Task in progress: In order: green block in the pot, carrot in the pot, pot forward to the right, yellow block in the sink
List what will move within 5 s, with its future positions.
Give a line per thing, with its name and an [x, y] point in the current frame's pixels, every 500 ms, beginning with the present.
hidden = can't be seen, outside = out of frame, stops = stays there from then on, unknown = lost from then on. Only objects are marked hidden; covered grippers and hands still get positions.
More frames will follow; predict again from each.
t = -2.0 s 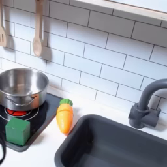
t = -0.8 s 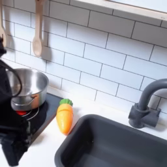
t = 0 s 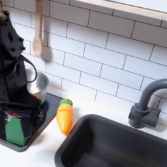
green block: [18, 131] [18, 131] [18, 131] [18, 131] [18, 131] [18, 131] [16, 132] [15, 132] [13, 132] [12, 132] [12, 121]
gripper: [14, 124] [11, 116] [11, 116] [13, 116] [13, 120] [14, 125] [14, 129] [12, 133] [12, 133] [12, 135] [10, 117]

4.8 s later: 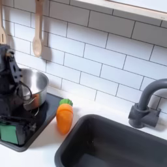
green block: [11, 132] [12, 104] [13, 76] [19, 75] [22, 73] [21, 73] [20, 76] [19, 82] [19, 87] [20, 90] [20, 90]
gripper: [11, 131] [11, 95] [14, 79] [23, 75] [24, 75] [21, 75] [21, 77] [19, 82] [19, 89] [19, 90] [21, 82]

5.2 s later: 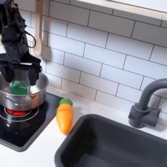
toy carrot: [65, 117] [65, 117] [65, 117] [65, 117] [65, 117] [65, 117] [65, 117] [65, 118] [60, 111] [52, 97] [43, 84]
gripper: [22, 77] [34, 80] [50, 91] [59, 100] [59, 109] [62, 116] [62, 118] [64, 120] [60, 114] [54, 101] [45, 85]

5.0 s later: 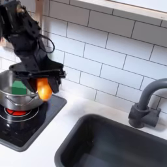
toy carrot: [43, 84] [32, 70] [23, 71] [22, 76] [31, 84] [31, 84] [31, 84] [31, 84] [31, 84] [31, 84] [31, 86]
gripper: [45, 85] [32, 70] [25, 72] [22, 78] [23, 82] [24, 73] [16, 70] [18, 77] [28, 80] [35, 81] [34, 80]

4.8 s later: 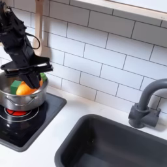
toy carrot: [31, 85] [31, 89] [31, 91] stops
gripper: [35, 80] [29, 80] [25, 80] [26, 77] [22, 76] [10, 81] [10, 81] [11, 76] [7, 78] [5, 84] [5, 87]

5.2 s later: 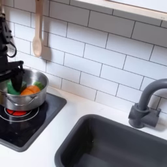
green block: [17, 89] [17, 89] [17, 89] [18, 89] [23, 89] [23, 90] [25, 91] [21, 92] [16, 94] [12, 95] [11, 98]
toy carrot: [31, 91] [31, 91] [31, 91] [31, 92] [35, 93] [35, 94] [37, 96] [33, 97] [29, 99] [25, 101] [24, 103]
steel pot: [22, 89] [22, 89] [22, 89] [23, 89] [27, 90] [27, 91] [30, 93] [26, 94] [23, 96] [19, 98] [18, 100]
gripper: [5, 89] [4, 92] [4, 92] [4, 95] [4, 95] [5, 97] [6, 95] outside outside outside outside

